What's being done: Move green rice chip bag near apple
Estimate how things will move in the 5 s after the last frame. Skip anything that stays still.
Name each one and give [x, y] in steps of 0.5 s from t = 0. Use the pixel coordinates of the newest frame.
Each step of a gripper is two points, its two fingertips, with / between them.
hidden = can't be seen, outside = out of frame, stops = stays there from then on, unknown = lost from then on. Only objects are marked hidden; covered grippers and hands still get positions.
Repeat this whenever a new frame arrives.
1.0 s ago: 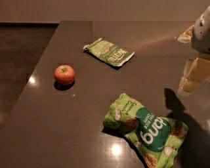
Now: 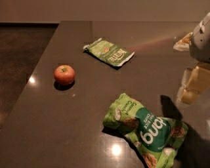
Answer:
green rice chip bag: [147, 130] [147, 130] [147, 130] [147, 130] [147, 130] [147, 128] [146, 121] [145, 116] [142, 101] [141, 83] [140, 65]
robot gripper: [179, 105]/[174, 48] [169, 123]/[165, 64] [156, 135]/[155, 77] [147, 143]/[150, 83] [139, 148]/[147, 88] [137, 140]/[145, 95] [140, 127]/[144, 102] [142, 118]/[146, 101] [139, 101]/[143, 88] [137, 82]/[141, 73] [136, 63]/[139, 57]

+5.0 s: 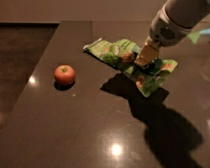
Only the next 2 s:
green rice chip bag: [140, 65] [140, 63] [140, 65] [139, 67] [140, 73]
robot gripper: [136, 63]/[139, 57] [135, 62]/[138, 56] [134, 63]/[137, 57] [133, 64]/[136, 57] [133, 64]/[134, 54]

